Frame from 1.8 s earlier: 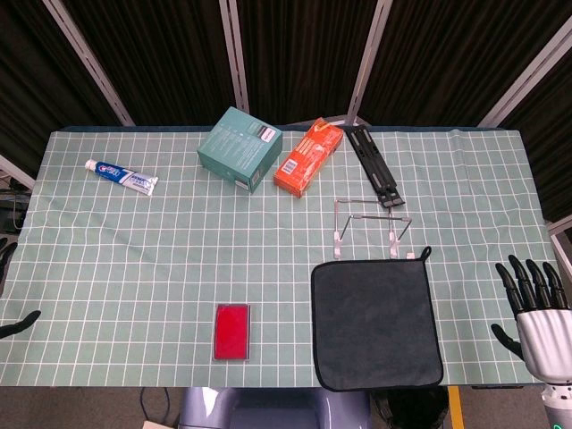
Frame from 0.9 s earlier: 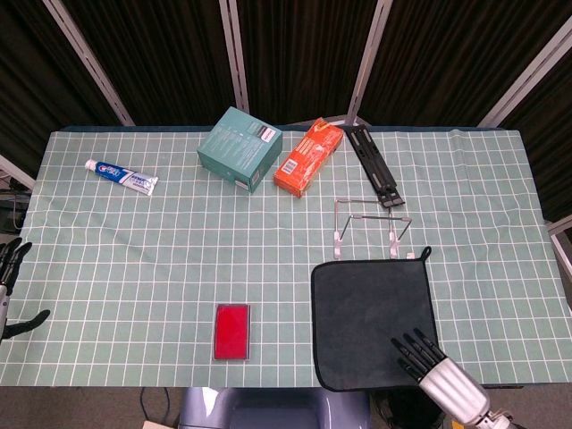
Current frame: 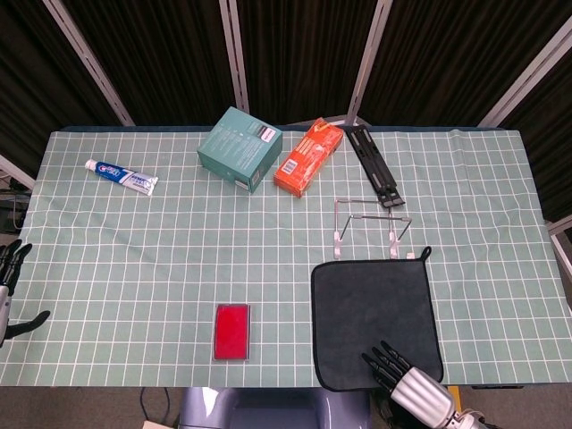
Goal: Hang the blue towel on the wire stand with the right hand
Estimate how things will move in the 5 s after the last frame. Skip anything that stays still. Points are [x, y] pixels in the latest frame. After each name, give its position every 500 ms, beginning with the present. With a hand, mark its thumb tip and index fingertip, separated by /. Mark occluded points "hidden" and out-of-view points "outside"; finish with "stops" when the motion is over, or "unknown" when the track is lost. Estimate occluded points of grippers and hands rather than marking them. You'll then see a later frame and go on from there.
blue and grey towel: [374, 324] [374, 324] [374, 324] [374, 323] [374, 323] [372, 317] [371, 300] [372, 292] stops
right robot hand: [378, 382]/[362, 355] [378, 378]/[361, 354] [378, 373]/[362, 352] [380, 367]/[364, 347] [382, 364]/[366, 343] [378, 340]/[362, 318] [371, 285]/[357, 263] [371, 260]/[362, 235] [372, 254]/[365, 230] [373, 250]/[365, 231] [356, 262]/[342, 248]

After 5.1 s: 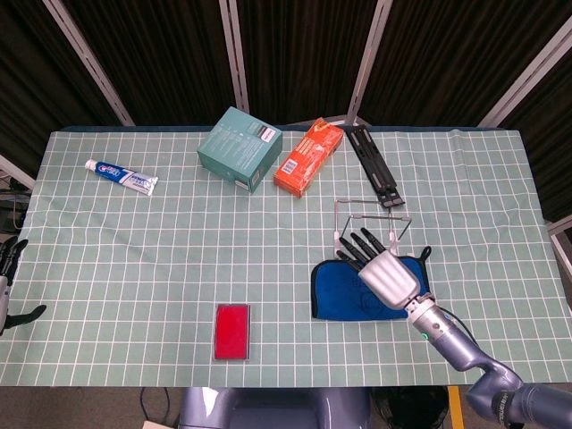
right robot hand: [352, 265]/[337, 252] [316, 280]/[301, 256] [310, 274]/[299, 256] [305, 278]/[296, 262] [305, 279]/[296, 264] [308, 279]/[298, 264] [311, 280]/[301, 265] [314, 280]/[303, 265] [316, 280]/[304, 265] [321, 280]/[304, 265] [324, 281]/[305, 264]

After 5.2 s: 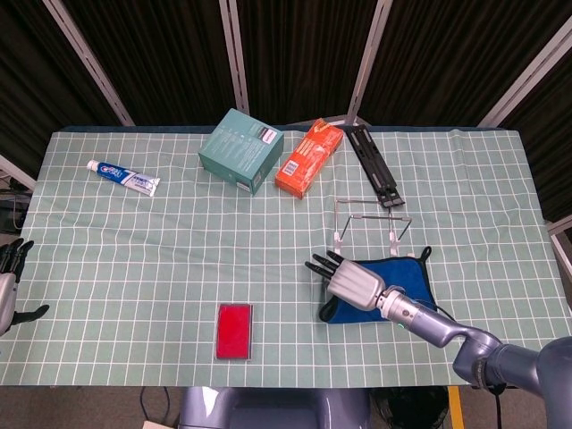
blue and grey towel: [378, 290] [370, 286] [355, 253] [361, 234] [367, 224] [369, 208] [370, 203] [371, 208] [373, 213] [374, 214] [378, 216]
left robot hand: [48, 306]/[34, 241] [47, 306]/[31, 240] [47, 306]/[29, 240] [43, 305]/[23, 239] stops
right robot hand: [324, 281]/[306, 264] [330, 264]/[311, 239] [346, 218]/[332, 183] [368, 197]/[372, 157] [379, 183]/[386, 145] [389, 158]/[398, 128] [394, 150]/[403, 123] [393, 157]/[401, 131] [392, 164]/[401, 139] [396, 169]/[401, 142] [401, 174]/[402, 147]

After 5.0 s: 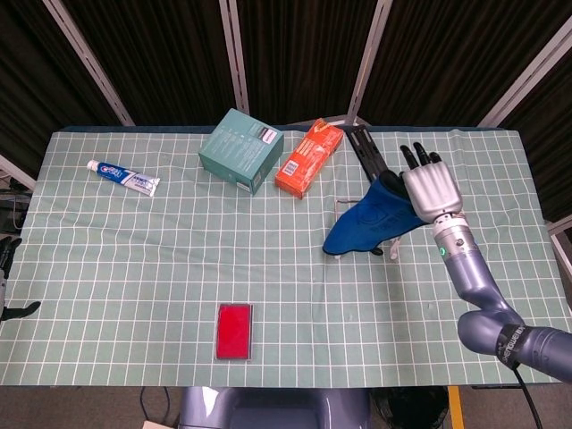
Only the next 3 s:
blue and grey towel: [378, 216] [385, 222] [382, 218] [384, 212] [379, 221] [380, 231] [380, 232]
right robot hand: [401, 174]/[402, 147] [405, 181]/[400, 151] [392, 172]/[390, 142] [394, 160]/[396, 132] [393, 179]/[388, 128] [403, 185]/[402, 123] [461, 262]/[465, 195]

